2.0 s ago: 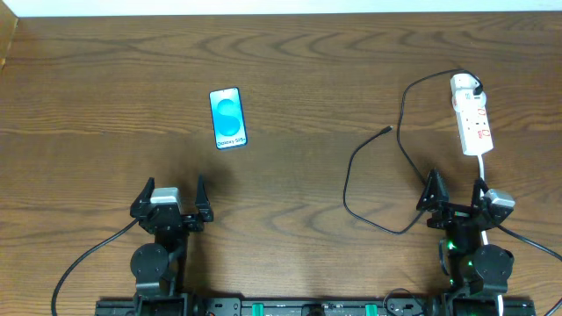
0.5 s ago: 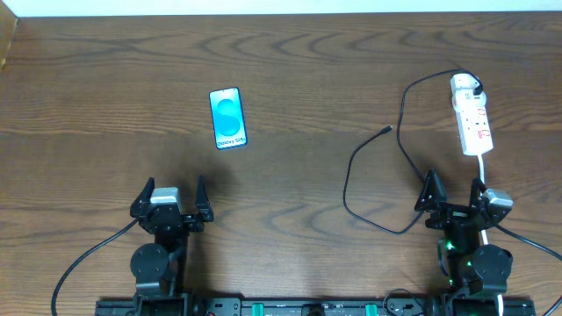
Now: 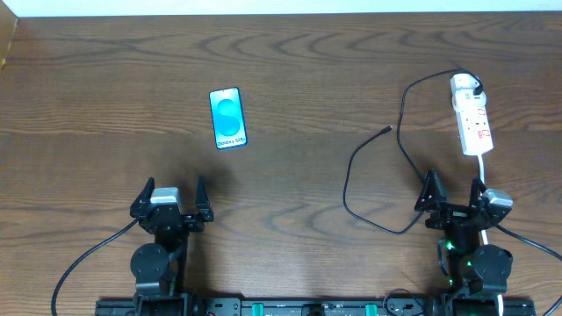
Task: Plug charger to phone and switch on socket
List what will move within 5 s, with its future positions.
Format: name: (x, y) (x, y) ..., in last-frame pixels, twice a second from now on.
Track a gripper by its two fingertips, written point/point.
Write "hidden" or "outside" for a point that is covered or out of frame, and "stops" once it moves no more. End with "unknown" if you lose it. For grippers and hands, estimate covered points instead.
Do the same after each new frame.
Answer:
left gripper: (151, 178)/(201, 176) (151, 178)/(201, 176) (151, 178)/(201, 176) (148, 176)/(199, 174) (132, 166)/(190, 165) (119, 149)/(181, 147) (130, 99)/(194, 96) (162, 75)/(222, 70) (172, 77)/(232, 72) (180, 79)/(238, 74) (192, 87)/(244, 82)

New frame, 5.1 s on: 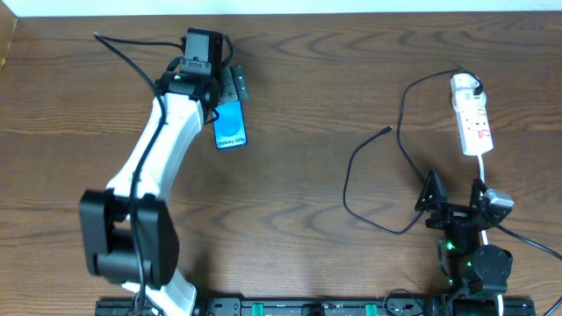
blue-screen smartphone: (228, 118) (228, 118) (228, 118) (228, 118) (228, 118) (228, 118) (228, 119) (228, 120) (229, 130) (233, 138) (252, 141)
left gripper: (195, 89)/(245, 84) (200, 96)/(247, 92) (204, 104)/(250, 100) (207, 107)/(251, 103) (207, 103)/(252, 100) (209, 106)/(253, 103) (211, 109)/(251, 106) (211, 112)/(247, 109) (212, 122)/(246, 119) (216, 130)/(250, 126) (236, 134)/(267, 128)

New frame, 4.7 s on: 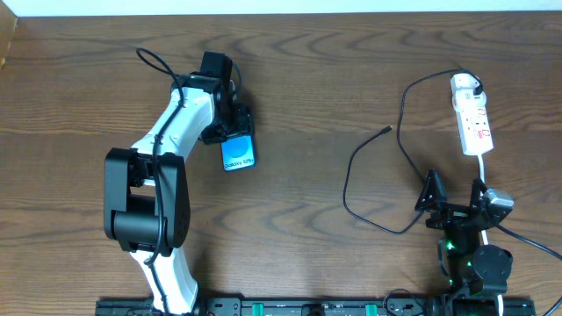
blue-screen smartphone: (236, 140) (263, 142) (280, 141) (307, 136) (319, 135) (324, 135) (325, 135) stops
left gripper: (219, 131)/(253, 127) (248, 136)/(276, 129) (266, 142)/(292, 125) (295, 142)/(317, 118) (309, 144)/(328, 115) (316, 147)/(332, 114) (316, 147)/(333, 114) (318, 148)/(334, 114) stops

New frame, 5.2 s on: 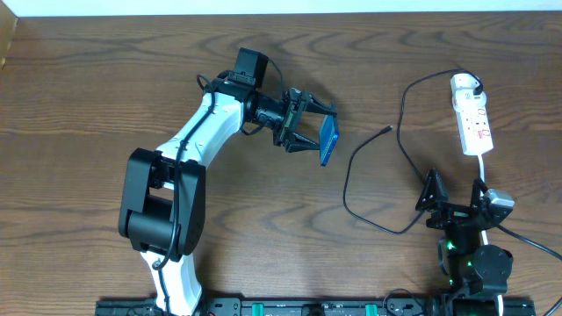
right gripper: (433, 169)/(478, 178) (433, 169)/(478, 178) (420, 170)/(449, 179) (408, 172)/(433, 175) (401, 156)/(422, 163) (376, 135)/(395, 137) (353, 141)/(371, 133) (330, 146)/(346, 130) (320, 148)/(336, 128) stops

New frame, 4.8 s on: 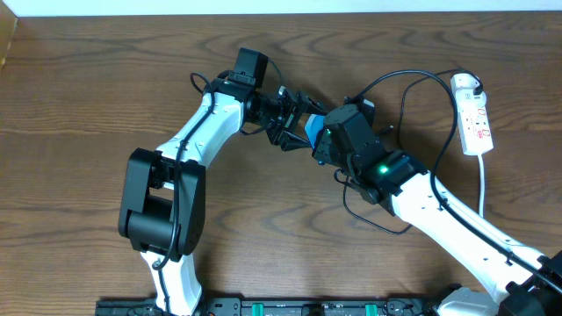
blue-screen smartphone: (321, 136) (321, 136) (319, 136) (324, 137) (358, 126) (328, 126) (322, 129) (323, 133) (318, 138) (302, 148) (290, 155)
left gripper: (312, 146)/(329, 114) (312, 146)/(329, 114) (311, 146)/(328, 114) (308, 143)/(327, 111) (256, 109)/(283, 83) (198, 213)/(201, 186) (219, 194)/(221, 170) (257, 156)/(261, 134) (281, 159)/(278, 132) (277, 157)/(278, 128) (274, 156)/(277, 125)
right gripper: (317, 147)/(334, 128) (315, 145)/(329, 131) (317, 140)/(322, 137) (321, 143)/(327, 140) (357, 129)/(361, 133) (331, 130)/(335, 135) (327, 133)/(330, 139) (327, 137)/(331, 142) (322, 141)/(325, 146) (306, 150)/(309, 155) (293, 157)/(297, 162)

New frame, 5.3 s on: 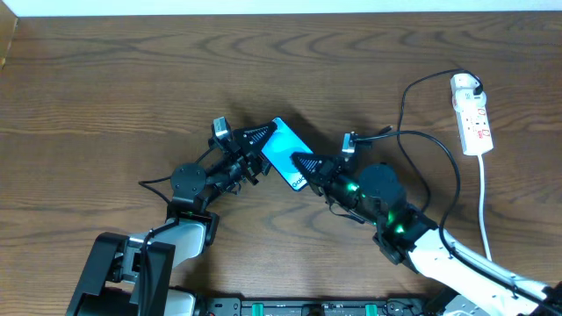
blue-screen smartphone: (288, 154) (282, 152) (280, 151) (280, 151) (275, 151) (276, 137) (281, 112) (282, 128) (285, 134) stops
left gripper: (273, 154)/(277, 125) (277, 151)/(282, 130) (281, 148)/(286, 137) (282, 149)/(287, 139) (277, 150)/(281, 140) (277, 137)/(281, 126) (282, 112)/(286, 103) (288, 123)/(290, 118) (292, 129)/(294, 126) stops
right gripper: (291, 155)/(294, 161) (287, 154)/(290, 159) (285, 154)/(289, 159) (284, 154)/(290, 160) (285, 147)/(294, 161) (306, 147)/(317, 165) (339, 151)/(350, 171) (369, 159)/(384, 130) (364, 153)/(381, 127) (356, 139)/(375, 130) (351, 133)/(371, 142)

